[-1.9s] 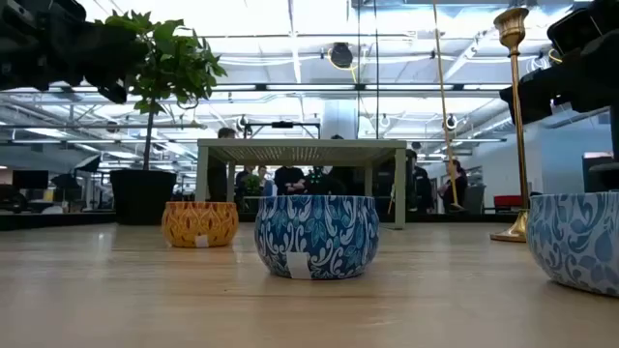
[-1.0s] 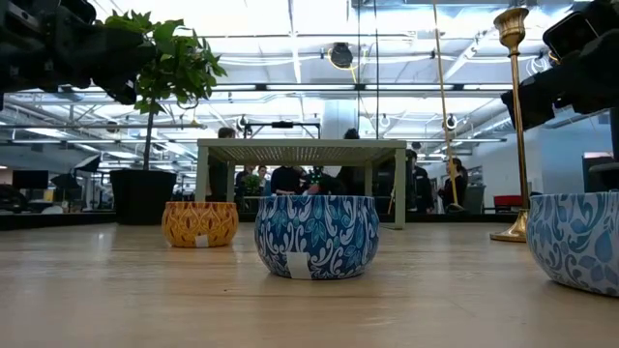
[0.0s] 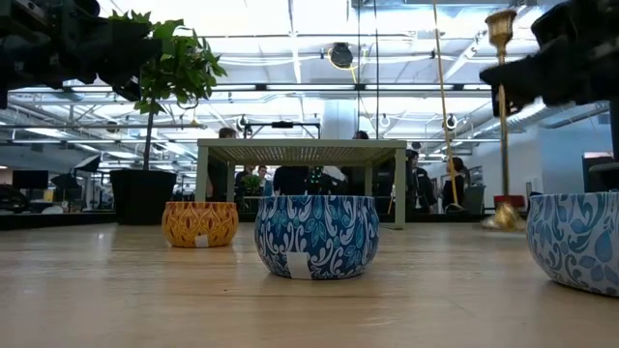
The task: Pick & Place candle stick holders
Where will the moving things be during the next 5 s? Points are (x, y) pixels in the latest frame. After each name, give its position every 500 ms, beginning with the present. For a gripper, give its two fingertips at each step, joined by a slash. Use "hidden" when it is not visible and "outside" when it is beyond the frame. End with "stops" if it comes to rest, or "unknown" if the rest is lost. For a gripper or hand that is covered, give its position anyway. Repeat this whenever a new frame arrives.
tall gold candlestick holder: (504, 122) (464, 75) (411, 58) (367, 65) (355, 91) stops
robot's left gripper: (162, 41)/(149, 28) (162, 38)/(148, 25) (162, 36)/(148, 23) (162, 36)/(148, 23) (162, 37)/(148, 23) (161, 36)/(148, 23) (161, 36)/(148, 23) (161, 36)/(148, 23) (175, 35)/(163, 23) (164, 9)/outside (142, 13)/outside
robot's right gripper: (483, 81)/(482, 82) (455, 6)/(455, 7) outside (352, 43)/(352, 43) (346, 77)/(346, 77) (344, 79)/(345, 81) (344, 74)/(350, 80) (360, 62)/(367, 71) (370, 49)/(375, 60) (369, 33)/(371, 46) (368, 27)/(368, 42)

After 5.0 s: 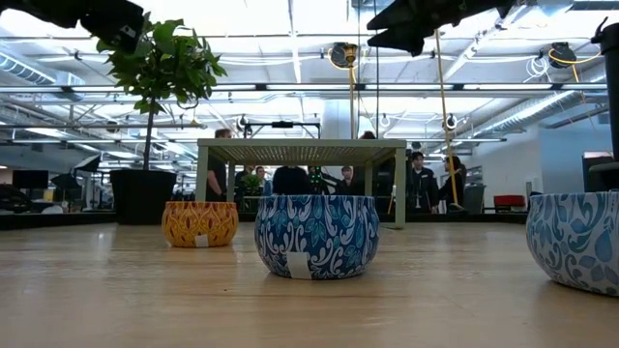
tall gold candlestick holder: hidden hidden hidden hidden hidden (12, 195) (107, 109) (259, 37) (323, 43) (313, 65) (300, 82)
robot's left gripper: (142, 13)/outside (147, 43)/(118, 23) (62, 74)/outside outside (11, 20)/outside outside outside outside outside (323, 38)/(323, 38) (307, 69)/(307, 69)
robot's right gripper: (368, 27)/(368, 42) (366, 13)/(365, 31) (367, 4)/(363, 23) (367, 2)/(363, 22) (367, 2)/(363, 22) (367, 2)/(363, 22) (367, 2)/(363, 22) (371, 12)/(367, 31) (372, 15)/(368, 34) (375, 21)/(371, 39) (377, 24)/(372, 42)

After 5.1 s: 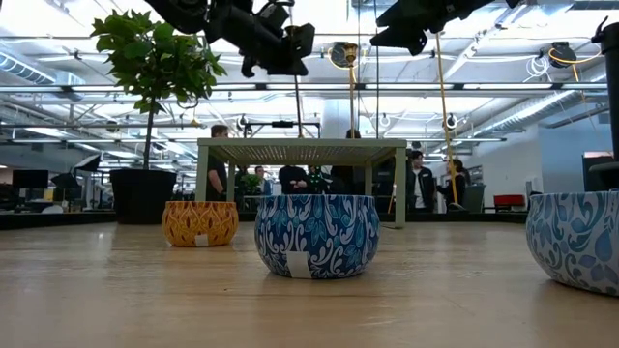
robot's left gripper: (305, 71)/(305, 71) (301, 76)/(303, 75) (300, 76)/(304, 75) (297, 78)/(302, 77) (295, 87)/(300, 86) (293, 85)/(298, 85) (285, 36)/(288, 34) (280, 4)/outside (283, 4)/outside (288, 19)/(290, 7) (288, 18)/(290, 7)
robot's right gripper: (377, 25)/(372, 43) (377, 25)/(372, 42) (377, 25)/(372, 42) (377, 25)/(372, 43) (399, 20)/(392, 38) (444, 7)/(428, 31) (562, 5)/(515, 41) outside outside outside outside

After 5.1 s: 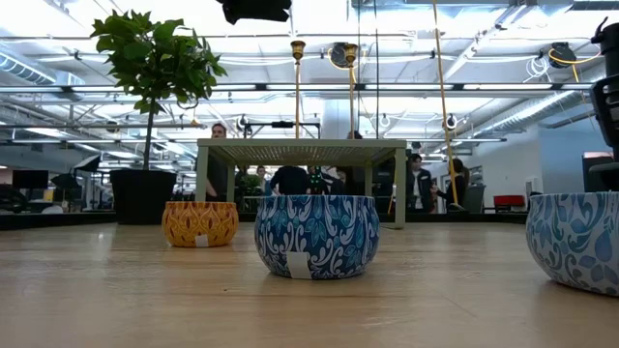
short gold candlestick holder: hidden hidden (581, 91) (398, 58) (373, 57) (374, 59) (376, 60) (380, 59) (382, 58) (382, 61) (376, 61)
robot's left gripper: (288, 18)/(290, 7) (288, 18)/(290, 7) (284, 14)/(286, 1) (274, 37)/(276, 23) (315, 60)/(316, 44) (369, 55)/(375, 38) (375, 57)/(380, 44) (378, 44)/(378, 43) (392, 46)/(398, 33) (401, 64)/(404, 59) (402, 66)/(403, 64)
robot's right gripper: outside outside outside/(537, 1) (384, 15)/(383, 17) (370, 17)/(369, 19) (369, 24)/(368, 26) (369, 24)/(368, 26) (369, 23)/(368, 25) (369, 23)/(368, 24) (369, 26)/(368, 27) (370, 26)/(367, 29)

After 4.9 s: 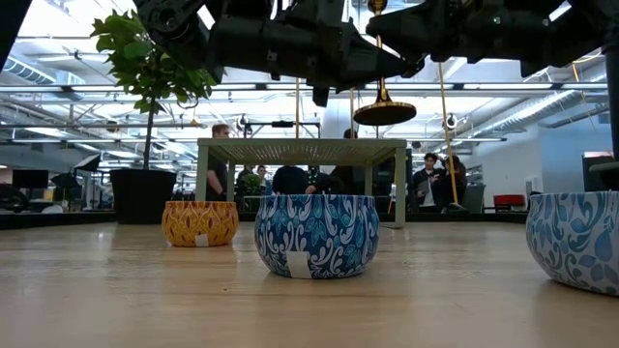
short gold candlestick holder: (382, 63) (336, 51) (291, 40) (255, 43) (257, 88) (249, 107) stops
robot's left gripper: (402, 65)/(403, 65) (397, 65)/(398, 64) (316, 33)/(317, 32) (270, 53)/(271, 52) (267, 101)/(268, 101) (257, 112)/(259, 112) (257, 118)/(259, 117) (255, 118)/(258, 118) (254, 113)/(264, 112) (248, 112)/(257, 110) (237, 110)/(243, 107)
robot's right gripper: (369, 26)/(368, 29) (379, 21)/(370, 35) (405, 35)/(394, 50) (417, 33)/(405, 48) (417, 32)/(404, 47) (417, 33)/(404, 48) (417, 34)/(405, 49) (417, 34)/(405, 49) (418, 38)/(405, 53) (430, 40)/(408, 61) (444, 27)/(416, 51)

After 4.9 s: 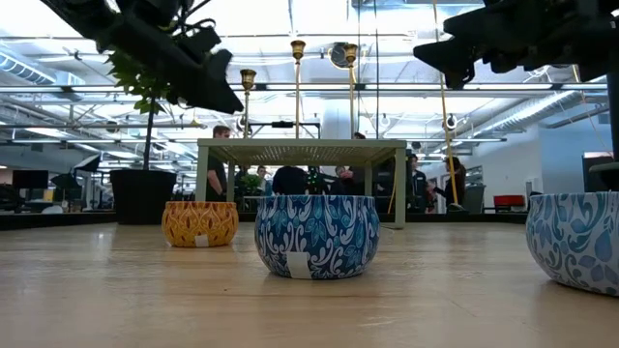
orange patterned candle tin: (200, 224) (200, 224) (201, 224) (204, 222) (208, 220) (231, 193) (283, 110) (257, 108) (242, 127) stops
robot's left gripper: (236, 111)/(244, 108) (245, 92)/(246, 83) (220, 136)/(209, 126) (205, 200)/(193, 196) (209, 213)/(198, 213) (238, 191)/(238, 191) (306, 83)/(306, 83) (266, 107)/(266, 107) (250, 125)/(250, 125) stops

